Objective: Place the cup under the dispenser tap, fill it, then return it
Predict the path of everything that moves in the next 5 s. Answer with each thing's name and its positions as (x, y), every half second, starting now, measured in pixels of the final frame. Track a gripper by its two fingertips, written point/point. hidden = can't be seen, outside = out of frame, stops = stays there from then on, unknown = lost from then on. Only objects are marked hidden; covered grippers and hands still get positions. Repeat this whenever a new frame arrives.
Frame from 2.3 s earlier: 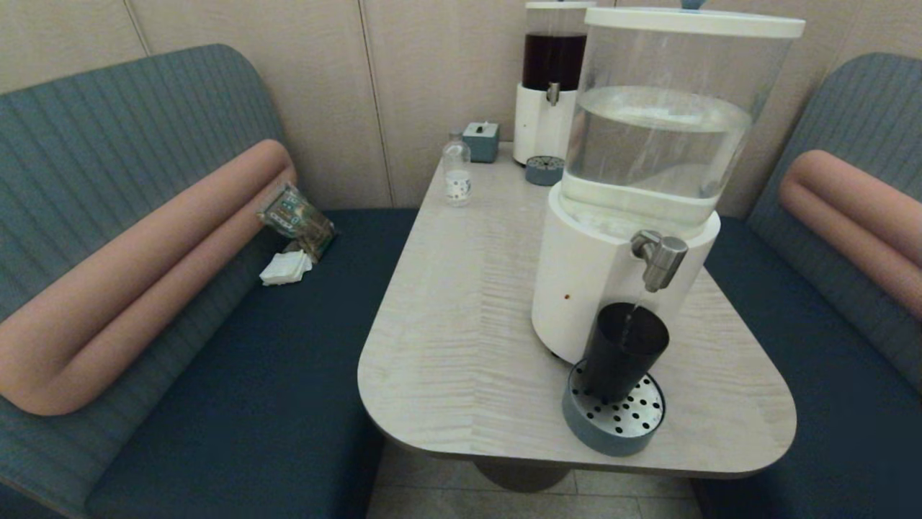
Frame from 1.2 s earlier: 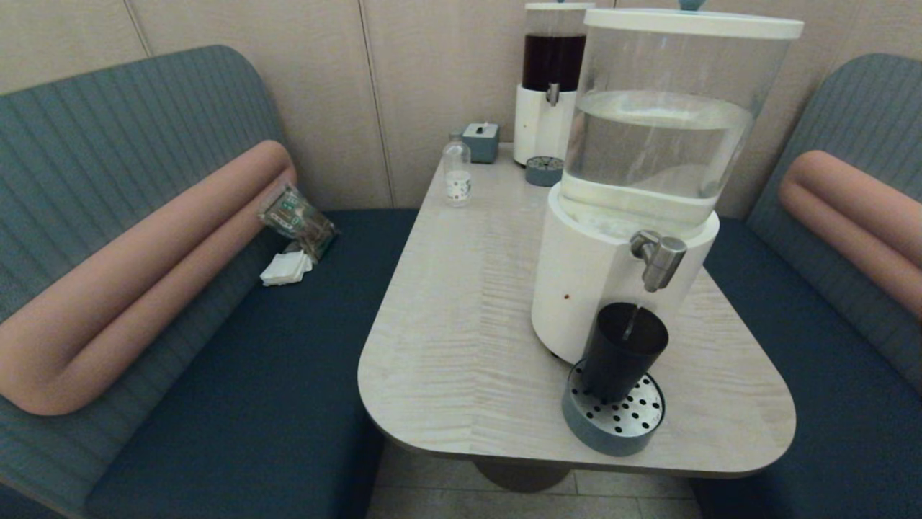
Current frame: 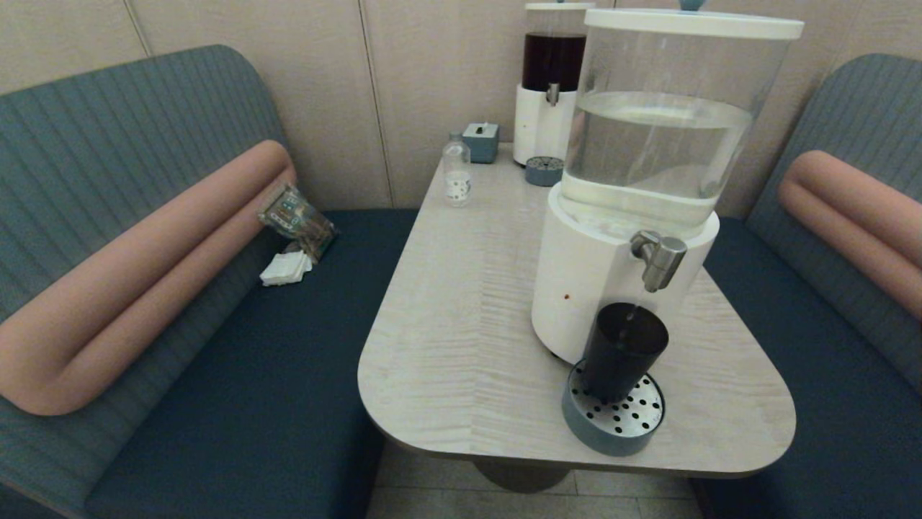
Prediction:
robot's left gripper: outside outside outside outside outside (108, 1)/(108, 1) (394, 172)/(394, 173) (475, 269)/(475, 271) (561, 262)/(562, 264) (607, 252)/(608, 254) (640, 236)/(641, 238)

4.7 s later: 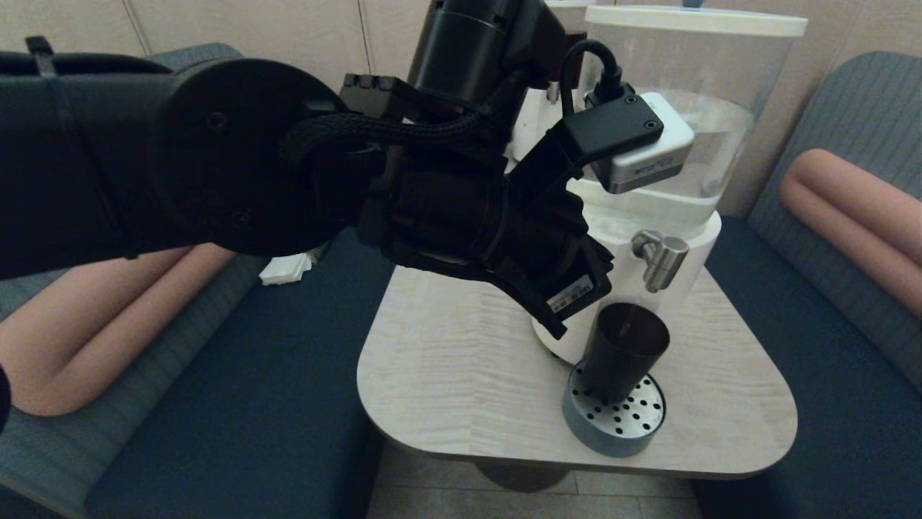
robot's left gripper: (613, 256)/(614, 258) (646, 234)/(647, 236) (640, 246)/(641, 248) (633, 229)/(633, 231) (633, 239)/(633, 241) (640, 237)/(639, 239) (642, 236)/(642, 238) (644, 234)/(644, 236) (649, 229)/(648, 231) (651, 230)/(651, 232) (652, 238)/(651, 240)

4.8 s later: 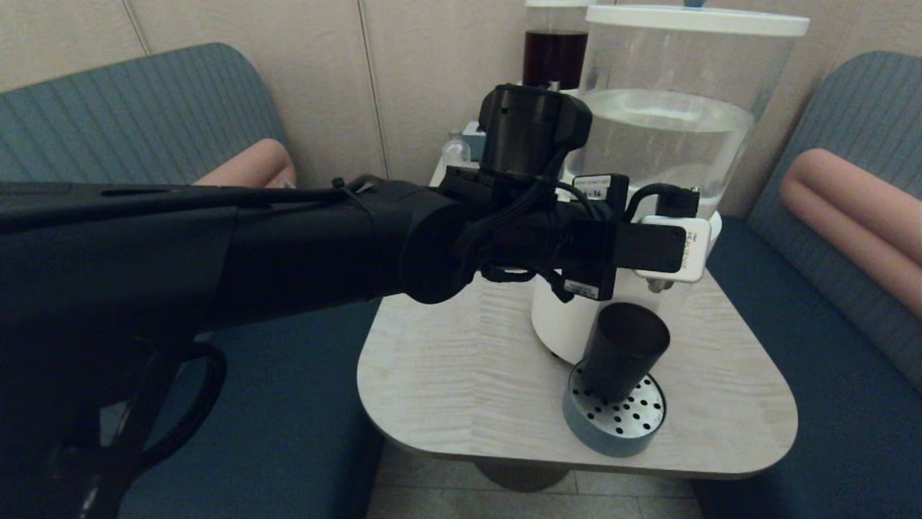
robot's left gripper: (651, 236)/(650, 238) (653, 238)/(652, 240) (645, 213)/(644, 216) (574, 152)/(575, 154) (359, 258)/(360, 259) (399, 326)/(399, 327) (449, 301)/(456, 320) (494, 310)/(512, 376) (561, 342)/(589, 430) (573, 340)/(611, 424) (568, 316)/(613, 387)

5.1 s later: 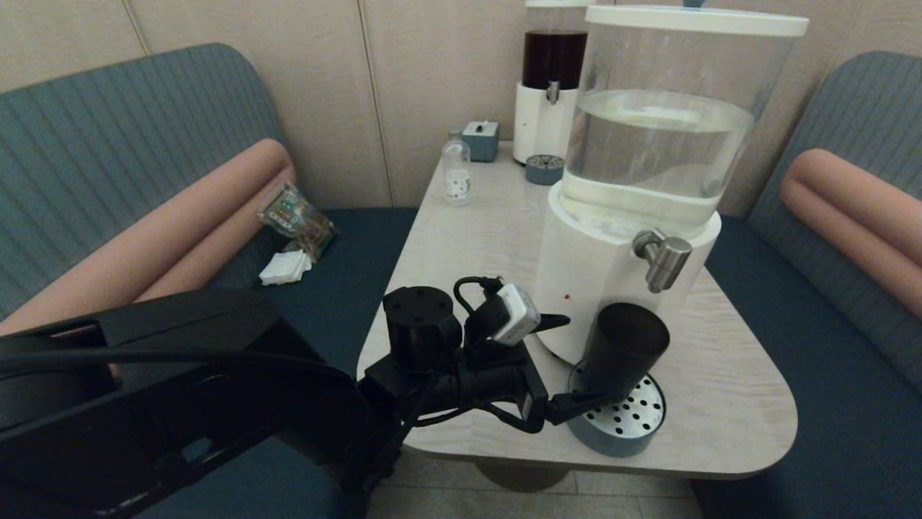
black plastic cup: (622, 352) (622, 352) (622, 352) (622, 352) (623, 352) (614, 347) (548, 313) (482, 279) (444, 267) (432, 272) (420, 278)
robot's left gripper: (568, 318)/(612, 389) (576, 317)/(619, 386) (597, 322)/(640, 392) (611, 324)/(656, 394) (619, 331)/(651, 378) (621, 334)/(648, 373) (601, 347)/(628, 389) (506, 280)/(532, 308) (433, 235)/(458, 254) (415, 246)/(437, 261) (413, 266)/(434, 280)

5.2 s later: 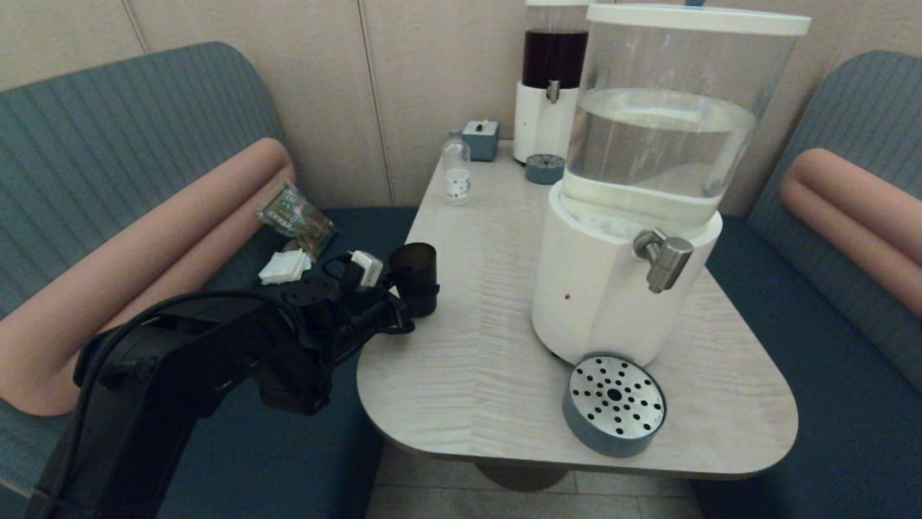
robot's left gripper: (412, 268)/(436, 283) (407, 269)/(440, 291) (381, 282)/(420, 305) (353, 276)/(386, 295) (279, 222)/(280, 222) (29, 170)/(31, 170) outside outside outside outside outside

